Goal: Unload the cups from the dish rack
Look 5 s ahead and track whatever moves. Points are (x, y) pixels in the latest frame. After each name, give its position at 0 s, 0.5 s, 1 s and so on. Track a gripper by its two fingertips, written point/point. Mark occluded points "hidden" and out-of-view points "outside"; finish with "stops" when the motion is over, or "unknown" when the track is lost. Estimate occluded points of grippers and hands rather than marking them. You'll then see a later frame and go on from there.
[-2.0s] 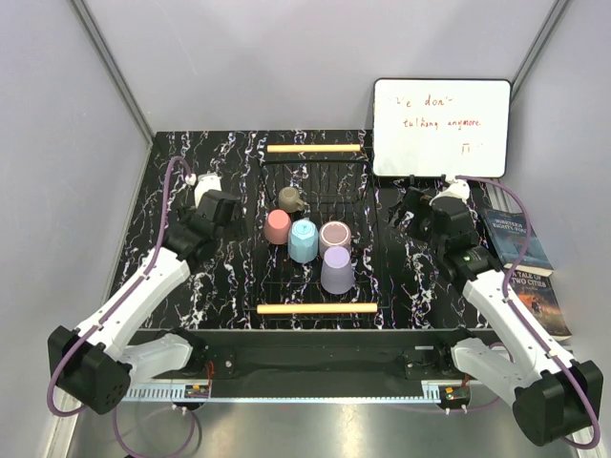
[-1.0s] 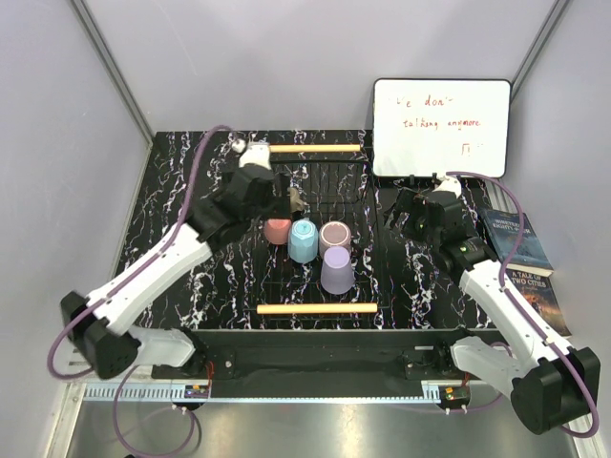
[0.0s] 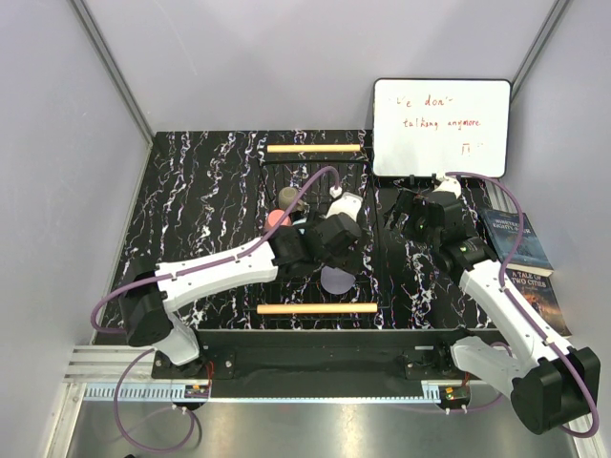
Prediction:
lavender plastic cup: (337, 270) (337, 270) (337, 270) (332, 264) (327, 213) (306, 191) (314, 194) (317, 196) (318, 201) (346, 203) hidden
left gripper: (346, 271)/(353, 243) (339, 276)/(347, 248) (334, 272)/(341, 250) (330, 268)/(337, 247) (325, 225)/(328, 200) (297, 190)/(291, 182) (303, 192)/(296, 185) (305, 195)/(298, 189) (306, 199)/(299, 192) (271, 205)/(276, 183) (240, 213)/(218, 181)
right gripper: (389, 228)/(385, 214) (389, 230)/(385, 216) (389, 230)/(385, 216) (389, 230)/(385, 216) (382, 222)/(375, 207) (366, 205)/(354, 189) (355, 200)/(345, 189) (325, 196)/(332, 201) (319, 200)/(330, 206) (354, 196)/(363, 202) (399, 183)/(407, 180)

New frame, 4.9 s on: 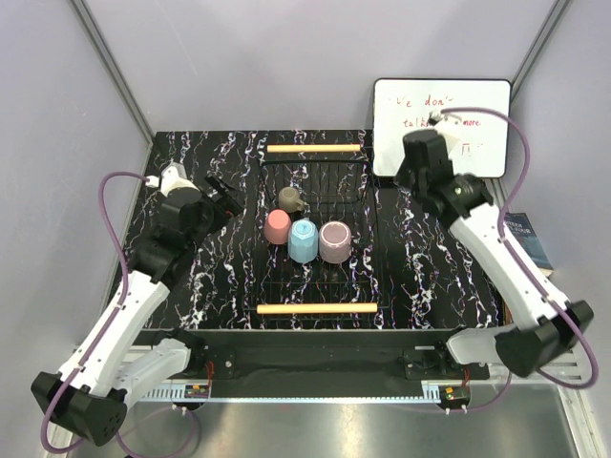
left gripper: (240, 211)/(218, 178) (241, 223)/(220, 190) (242, 228)/(227, 197) (244, 229)/(229, 198) (244, 229)/(229, 198) (256, 230)/(248, 193) (279, 228)/(280, 197) (276, 225)/(289, 205) (274, 227)/(291, 211) (272, 229)/(289, 221) (272, 228)/(289, 222)
right gripper: (399, 182)/(407, 178) (401, 187)/(408, 189) (397, 185)/(405, 187) (395, 188)/(407, 189) (388, 169)/(409, 176) (382, 177)/(371, 163) (359, 212)/(347, 197) (360, 224)/(347, 207) (359, 227)/(346, 210) (357, 230)/(343, 212) (356, 232)/(343, 214)

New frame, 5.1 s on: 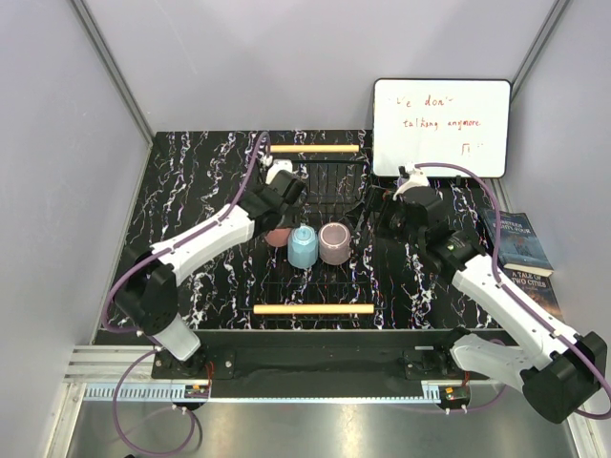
coral plastic cup: (279, 229) (290, 195) (302, 193) (317, 194) (318, 199) (327, 207) (363, 210) (422, 159) (422, 153) (418, 175) (414, 186)
left gripper: (272, 227)/(289, 221) (290, 202)/(301, 185) (296, 194)/(304, 181) (307, 190)/(313, 183) (307, 195)/(312, 189) (317, 201)/(322, 194) (306, 195)/(317, 183) (277, 211)/(289, 195) (264, 223)/(272, 203) (259, 226)/(268, 209) (258, 227)/(268, 212)
right gripper: (356, 232)/(343, 214) (361, 229)/(350, 209) (369, 232)/(355, 210) (360, 237)/(342, 215) (338, 221)/(326, 208) (322, 209)/(330, 213) (352, 210)/(361, 215) (405, 161)/(413, 160) (405, 146)/(414, 148) (400, 163)/(409, 166) (395, 172)/(409, 175)

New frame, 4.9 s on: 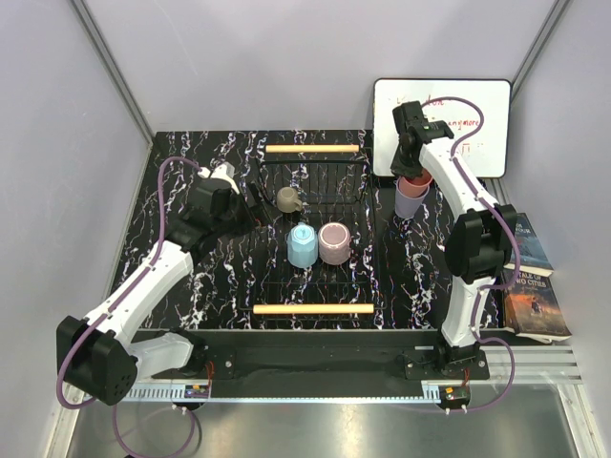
light blue mug: (303, 246) (303, 246) (303, 246) (303, 246) (303, 246) (303, 245) (298, 243) (305, 207) (306, 201) (314, 190) (320, 196)
left gripper: (258, 227)/(268, 212) (258, 227)/(268, 212) (267, 227)/(280, 210) (292, 232)/(311, 227) (293, 238)/(317, 234) (293, 245)/(315, 242) (289, 243)/(311, 241) (304, 218)/(313, 199) (312, 203)/(303, 194) (316, 196)/(308, 189) (323, 203)/(315, 196)
right gripper: (395, 173)/(409, 176) (392, 169)/(411, 172) (384, 160)/(401, 168) (366, 214)/(358, 198) (366, 221)/(356, 204) (367, 224)/(355, 206) (367, 226)/(355, 208) (368, 229)/(355, 210) (368, 233)/(348, 211) (361, 230)/(341, 209) (343, 213)/(339, 207)

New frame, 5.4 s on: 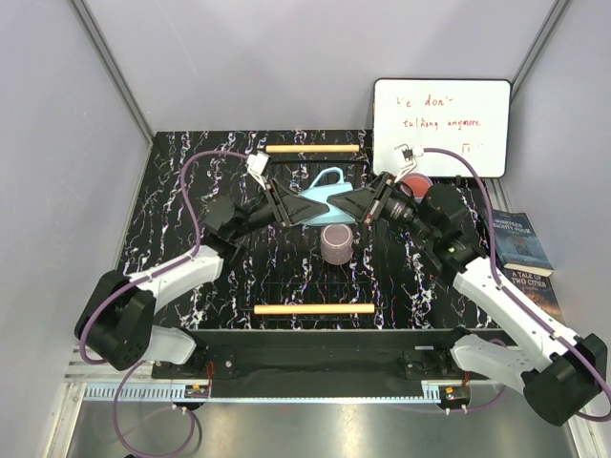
light blue mug: (326, 201) (345, 212) (384, 216) (413, 226) (412, 233) (411, 232) (411, 231) (411, 231) hidden (452, 224) (452, 224)
mauve mug: (336, 243) (336, 243) (336, 243) (336, 243) (336, 243) (336, 243) (336, 243) (348, 242) (366, 240) stops
small olive mug: hidden hidden (289, 199) (289, 199) (289, 199) (289, 199) (289, 199) (303, 198) (320, 195) stops
black wire dish rack with wooden handles: (314, 232) (314, 232) (314, 232) (314, 232) (314, 232) (314, 232) (314, 232) (329, 231) (347, 228) stops
left gripper: (329, 209)/(321, 201) (312, 202)/(315, 191) (286, 202)/(299, 187) (265, 215)/(276, 201) (259, 222)/(269, 209) (258, 224)/(269, 211) (260, 226)/(271, 211) (293, 226)/(298, 192) (307, 220)/(316, 190) (299, 216)/(311, 188) (302, 212)/(307, 176)
right gripper: (327, 198)/(337, 205) (342, 208)/(351, 214) (375, 217)/(382, 217) (399, 225)/(407, 222) (399, 227)/(408, 226) (397, 226)/(409, 226) (393, 208)/(408, 215) (384, 202)/(377, 188) (378, 215)/(368, 198) (376, 216)/(366, 200) (386, 213)/(380, 197)

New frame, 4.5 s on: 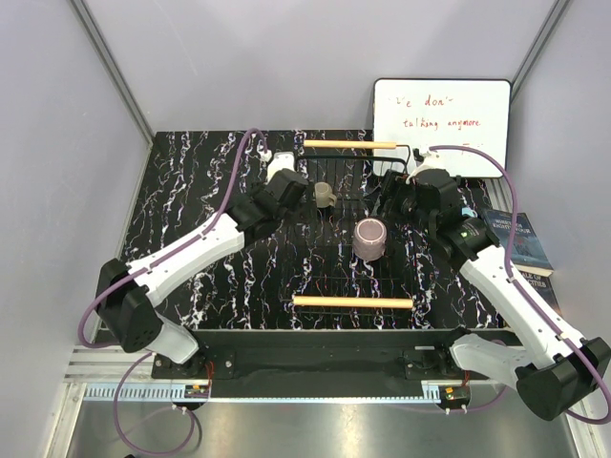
mauve mug: (369, 239) (369, 239) (369, 239) (369, 239) (361, 239) (329, 231) (314, 228) stops
small olive mug: (324, 195) (324, 195) (324, 195) (323, 195) (316, 195) (280, 191) (263, 193) (262, 194) (262, 194) hidden hidden
black wire dish rack with wooden handles: (350, 227) (350, 227) (350, 227) (350, 227) (343, 226) (309, 221) (293, 219) stops
left gripper: (299, 217)/(311, 189) (302, 212)/(308, 177) (319, 203)/(323, 171) (292, 198)/(301, 187) (285, 201)/(293, 193) (249, 200)/(256, 191) (231, 205)/(243, 194) (249, 207)/(253, 183) (273, 209)/(266, 172) (278, 212)/(273, 175) (282, 215)/(278, 178)
right gripper: (375, 217)/(366, 200) (386, 213)/(379, 197) (401, 210)/(394, 195) (401, 212)/(393, 197) (400, 214)/(392, 198) (399, 215)/(392, 200) (399, 216)/(391, 200) (427, 216)/(418, 200) (459, 216)/(448, 201) (468, 217)/(457, 200) (475, 217)/(463, 199)

